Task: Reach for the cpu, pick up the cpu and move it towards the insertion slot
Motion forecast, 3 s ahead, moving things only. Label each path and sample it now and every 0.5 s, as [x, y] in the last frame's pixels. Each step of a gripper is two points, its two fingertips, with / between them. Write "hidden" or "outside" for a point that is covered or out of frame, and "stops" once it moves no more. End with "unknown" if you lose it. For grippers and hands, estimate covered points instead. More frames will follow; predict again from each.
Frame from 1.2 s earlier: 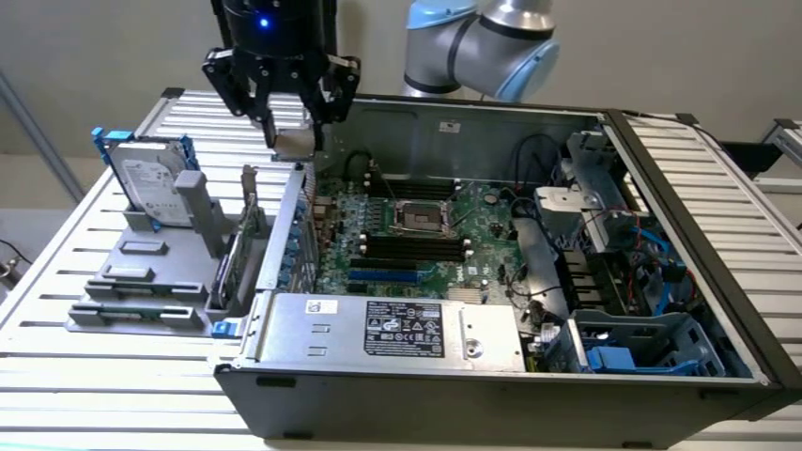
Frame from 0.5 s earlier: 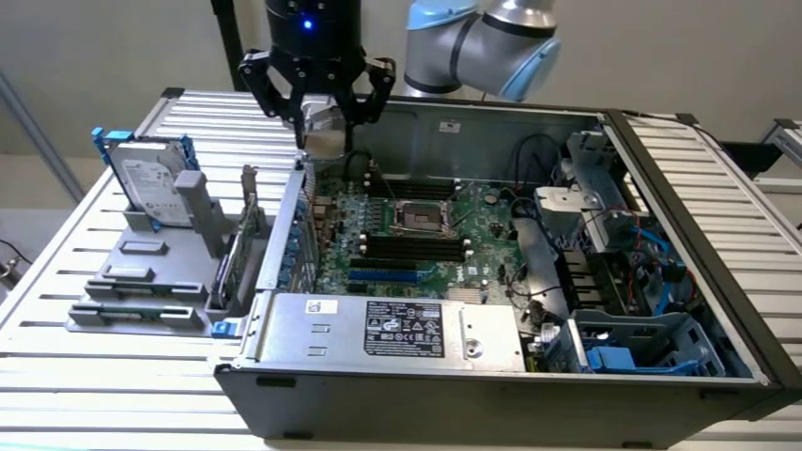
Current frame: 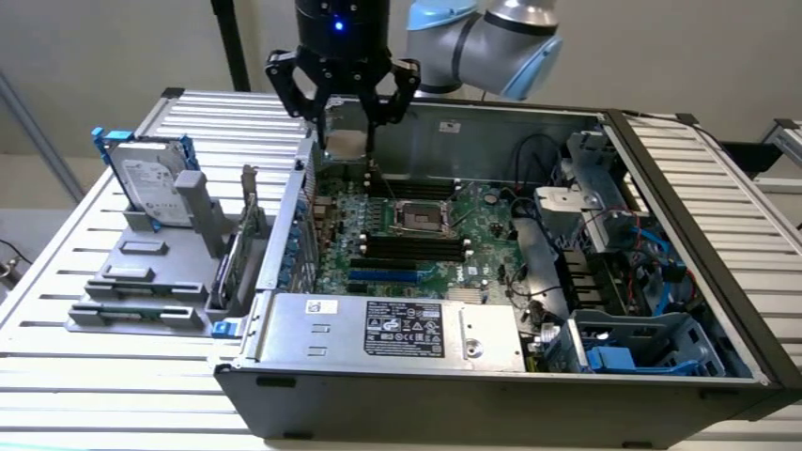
square silver CPU: [346, 145] [367, 144] [386, 143] [403, 141] [415, 138] [424, 135] [428, 131]
gripper: [368, 147]/[327, 145] [389, 147]/[348, 145] [407, 145]/[368, 143] [422, 143]/[384, 141] [436, 141]/[398, 139] [443, 138]/[407, 136] [446, 134]/[410, 132]

